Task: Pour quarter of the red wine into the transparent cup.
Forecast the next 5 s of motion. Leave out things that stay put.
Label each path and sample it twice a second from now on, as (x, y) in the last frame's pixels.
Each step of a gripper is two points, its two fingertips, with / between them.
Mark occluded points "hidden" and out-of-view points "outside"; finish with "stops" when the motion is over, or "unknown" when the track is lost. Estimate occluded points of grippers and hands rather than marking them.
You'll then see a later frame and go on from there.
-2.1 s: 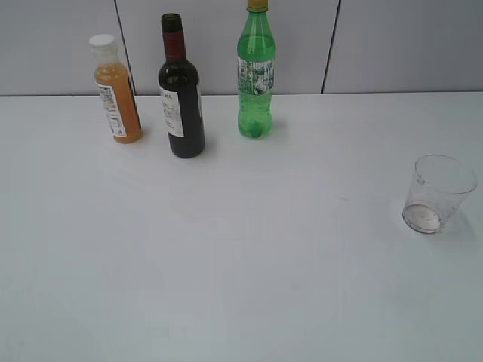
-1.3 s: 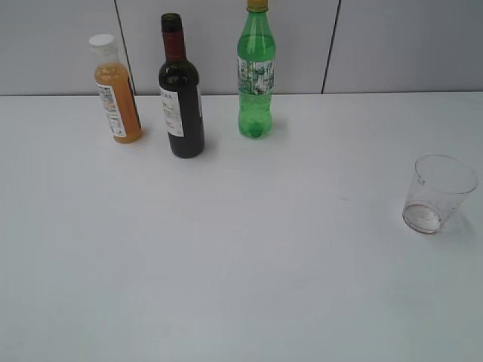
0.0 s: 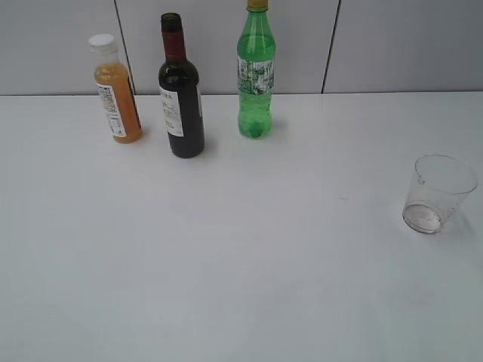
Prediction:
transparent plastic cup: (437, 194) (437, 194) (437, 194) (437, 194) (437, 194) (435, 192) (429, 186) (429, 186) (429, 186) (425, 184) (385, 163)
robot's right gripper: outside (465, 154)/outside (465, 198)/outside (428, 212)/(481, 211) (408, 237)/(457, 236) (394, 229)/(440, 228) (392, 219)/(437, 218) (385, 210)/(428, 208) (383, 204)/(424, 203) (385, 203)/(421, 202) (362, 185)/(396, 178)

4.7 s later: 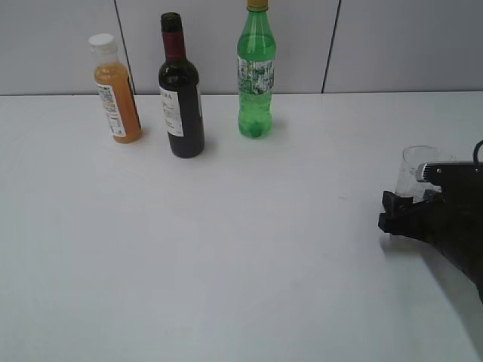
transparent plastic cup: (424, 183) (363, 151) (303, 137) (247, 160) (221, 173) (220, 179) (219, 184) stops
robot's right gripper: (383, 200)/(418, 198) (336, 174)/(366, 162) (265, 173)/(282, 147) (208, 194)/(217, 163) (197, 212)/(203, 181) (198, 219)/(205, 190) (202, 223)/(209, 189) (229, 229)/(235, 195) (273, 203)/(280, 168) (367, 105)/(399, 79) (448, 103)/outside

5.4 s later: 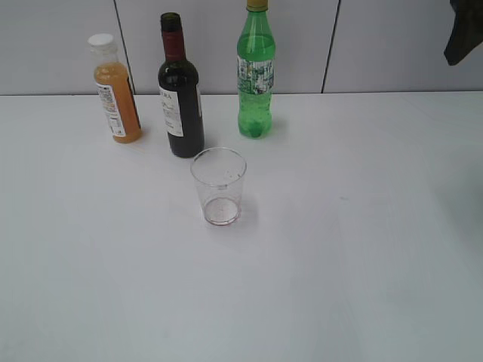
robot's right gripper: (456, 59)/outside outside outside outside outside outside outside stops

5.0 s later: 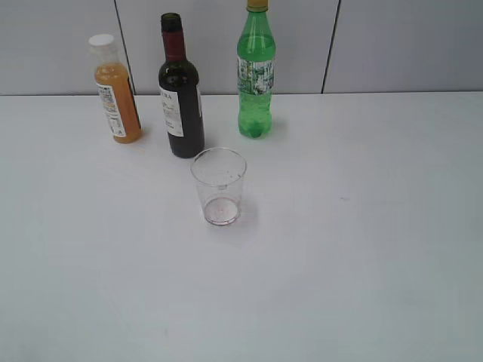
robot's left gripper: outside outside outside/(2, 57) (56, 79)/(99, 91) (111, 116)/(149, 132) (136, 108)/(171, 123) (161, 107)/(194, 121) (170, 101)/(203, 114) (175, 104)/(208, 115) (181, 102)/(209, 111) (175, 103)/(201, 110)

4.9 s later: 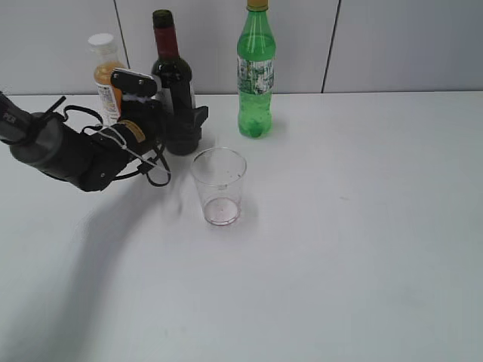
dark red wine bottle: (175, 90) (169, 81) (143, 55) (130, 75) (118, 96) (113, 110) (113, 121) (112, 126) (113, 125) (115, 125) (120, 124)
robot's left gripper: (177, 102)/(204, 110) (171, 95)/(198, 102) (141, 72)/(173, 83) (95, 95)/(132, 113) (92, 101)/(124, 128) (91, 97)/(116, 130) (91, 97)/(110, 132) (92, 96)/(105, 131) (94, 92)/(103, 128) (96, 92)/(103, 128) (104, 91)/(113, 127)

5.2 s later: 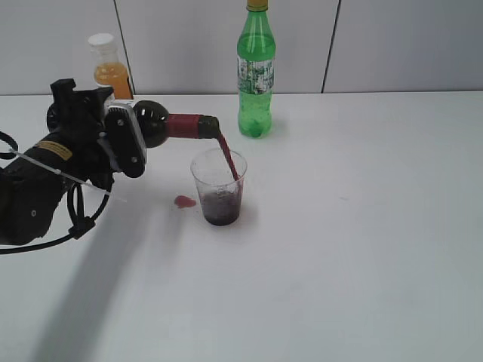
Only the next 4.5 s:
dark red wine bottle: (123, 123) (141, 110) (147, 77) (156, 52) (177, 64) (179, 81) (182, 87) (184, 93) stops
robot's left gripper: (105, 92)/(118, 127) (127, 98)/(154, 129) (135, 96)/(168, 110) (167, 67)/(196, 78) (181, 75)/(207, 87) (182, 93)/(207, 104) (185, 102)/(209, 112) (184, 80)/(215, 92) (175, 39)/(209, 51) outside

